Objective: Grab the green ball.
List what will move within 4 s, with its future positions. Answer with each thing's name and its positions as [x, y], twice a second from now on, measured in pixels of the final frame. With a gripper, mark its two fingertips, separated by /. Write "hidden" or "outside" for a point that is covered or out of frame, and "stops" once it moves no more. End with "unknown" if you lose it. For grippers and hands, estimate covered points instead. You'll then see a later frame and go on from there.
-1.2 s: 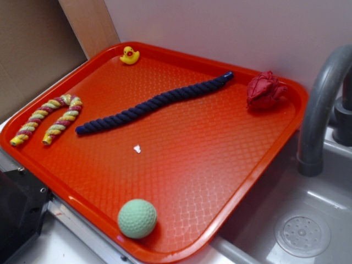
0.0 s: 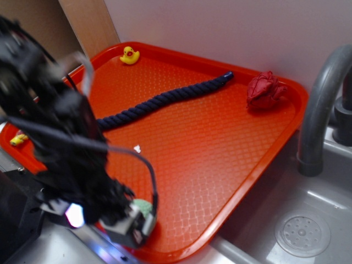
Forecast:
green dimpled ball: [137, 218] [149, 222] [161, 226] [172, 229] [177, 228] [181, 226] [182, 213] [183, 198] [170, 144]
robot's right gripper: [77, 219]/[124, 232] [125, 218]/[163, 239] [127, 176]/[166, 192] [154, 173]/[189, 194] [157, 162]/[176, 191] [157, 160]/[176, 189] [171, 212]/[186, 239] [181, 202]/[192, 217] [118, 76]/[131, 76]

